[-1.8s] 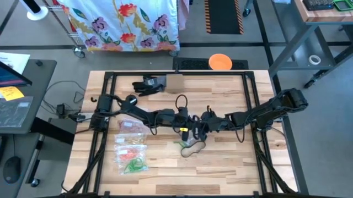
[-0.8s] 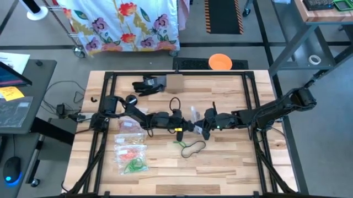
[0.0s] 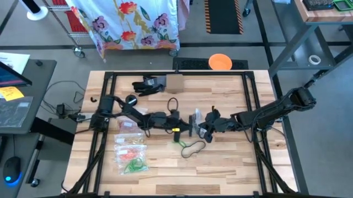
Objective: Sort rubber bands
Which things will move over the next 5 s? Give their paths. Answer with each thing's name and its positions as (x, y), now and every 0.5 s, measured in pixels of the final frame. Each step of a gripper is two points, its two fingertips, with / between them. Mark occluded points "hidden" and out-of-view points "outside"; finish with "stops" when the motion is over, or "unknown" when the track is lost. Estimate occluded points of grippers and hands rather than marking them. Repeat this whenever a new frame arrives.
clear plastic zip bag: (197, 122) (195, 122) (196, 122) (196, 122) (196, 122) (196, 122) (196, 127) (195, 132) (194, 127) (191, 126) (191, 128)
robot's left gripper: (194, 128)/(194, 128) (183, 122)/(183, 122) (188, 119)/(189, 121) (192, 125)/(192, 127) (174, 140)/(175, 145) (192, 124)/(191, 130) (195, 126)/(192, 130) (193, 126)/(190, 130) (190, 123)/(190, 123) (189, 133)/(189, 133) (188, 138)/(188, 138)
robot's right gripper: (198, 125)/(198, 125) (196, 124)/(197, 124) (197, 123)/(197, 123) (199, 124)/(199, 124) (199, 124)/(199, 124) (199, 124)/(199, 124) (196, 129)/(196, 129) (194, 129)/(194, 129) (195, 124)/(195, 124) (196, 115)/(196, 115) (197, 116)/(197, 116)

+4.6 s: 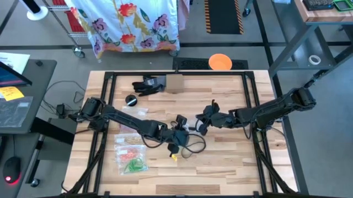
clear plastic zip bag: (190, 126) (191, 128) (192, 132) (194, 123) (193, 114) (191, 122) (190, 125) stops
robot's left gripper: (188, 133)/(188, 133) (187, 138)/(187, 138) (182, 134)/(182, 134) (190, 119)/(190, 119) (190, 116)/(190, 116) (185, 126)/(185, 126) (184, 131)/(184, 131) (182, 126)/(182, 131) (174, 125)/(174, 130) (172, 122)/(172, 127) (171, 124)/(172, 125)
robot's right gripper: (196, 115)/(196, 115) (197, 117)/(197, 117) (193, 119)/(193, 119) (196, 111)/(196, 111) (199, 105)/(199, 105) (193, 113)/(193, 113) (192, 118)/(192, 118) stops

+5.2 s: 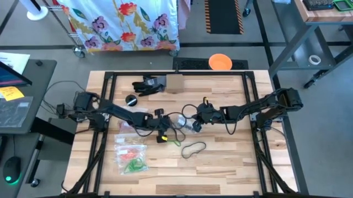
black rubber band: (179, 134) (170, 119) (177, 117) (184, 116) (187, 118) (188, 121) hidden hidden hidden hidden hidden
robot's left gripper: (169, 125)/(170, 125) (173, 110)/(173, 110) (184, 107)/(184, 107) (193, 106)/(193, 106) (191, 108)/(191, 108) (192, 115)/(192, 115) (191, 124)/(191, 124) (190, 127)/(190, 127) (185, 127)/(185, 127) (184, 123)/(184, 123) (183, 118)/(183, 118)
robot's right gripper: (192, 116)/(192, 116) (192, 117)/(192, 117) (190, 118)/(190, 118) (190, 118)/(190, 118) (190, 118)/(190, 118) (190, 118)/(190, 118) (188, 119)/(188, 119) (186, 121)/(186, 121) (186, 128)/(186, 128) (186, 131)/(186, 131) (185, 133)/(185, 133)

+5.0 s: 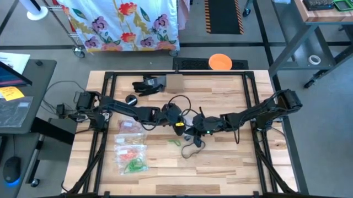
robot's left gripper: (183, 118)/(183, 118) (185, 121)/(185, 121) (184, 122)/(186, 126) (185, 119)/(187, 125) (187, 117)/(188, 122) (182, 134)/(182, 139) (183, 135)/(185, 140) (185, 136)/(185, 136) (184, 130)/(184, 130) (188, 122)/(188, 122) (188, 123)/(188, 123)
robot's right gripper: (185, 133)/(185, 133) (184, 128)/(184, 128) (184, 126)/(184, 126) (187, 121)/(187, 121) (188, 123)/(188, 123) (187, 123)/(187, 123) (187, 123)/(187, 123) (187, 123)/(187, 123) (189, 124)/(189, 124) (187, 126)/(187, 126) (189, 122)/(189, 122)

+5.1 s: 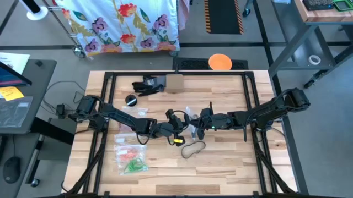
clear plastic zip bag: (192, 123) (193, 123) (194, 124) (194, 126) (194, 127) (194, 128) (195, 127) (198, 127) (203, 127) (204, 125) (206, 126)
black rubber band: hidden hidden (193, 118) (193, 120) (193, 122) (194, 123) (195, 124) (197, 125) (202, 127) stops
robot's left gripper: (189, 123)/(189, 123) (189, 120)/(189, 120) (190, 126)/(190, 126) (192, 128)/(192, 128) (185, 129)/(185, 129) (187, 131)/(187, 131) (184, 126)/(186, 130) (178, 121)/(179, 126) (175, 126)/(176, 132) (171, 127)/(172, 134) (184, 147)/(185, 153)
robot's right gripper: (189, 123)/(189, 123) (189, 126)/(189, 126) (191, 123)/(191, 123) (190, 125)/(190, 125) (191, 126)/(191, 126) (190, 126)/(190, 126) (191, 127)/(191, 127) (198, 119)/(198, 119) (201, 126)/(201, 126) (203, 124)/(203, 124) (210, 125)/(210, 125)

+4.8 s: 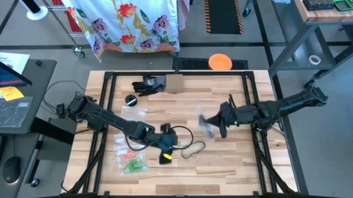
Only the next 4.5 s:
clear plastic zip bag: (206, 125) (206, 128) (206, 130) (205, 132) (203, 133) (201, 134) (200, 132) (197, 129) (199, 127) (202, 125)
large black rubber band: (193, 149) (193, 149) (193, 149) (193, 148) (196, 143) (199, 138) (199, 135) (198, 134) (199, 132) (202, 130)
robot's left gripper: (176, 140)/(177, 147) (188, 146)/(190, 152) (186, 144)/(187, 147) (191, 144)/(191, 144) (196, 126)/(196, 126) (200, 124)/(200, 124) (198, 118)/(198, 118) (198, 117)/(198, 117) (194, 119)/(194, 119) (199, 120)/(199, 120)
robot's right gripper: (206, 123)/(206, 123) (211, 125)/(211, 125) (207, 126)/(207, 126) (207, 131)/(207, 131) (199, 132)/(199, 132) (198, 131)/(198, 131) (198, 130)/(198, 130) (195, 125)/(195, 125) (197, 121)/(197, 121) (197, 123)/(197, 123)

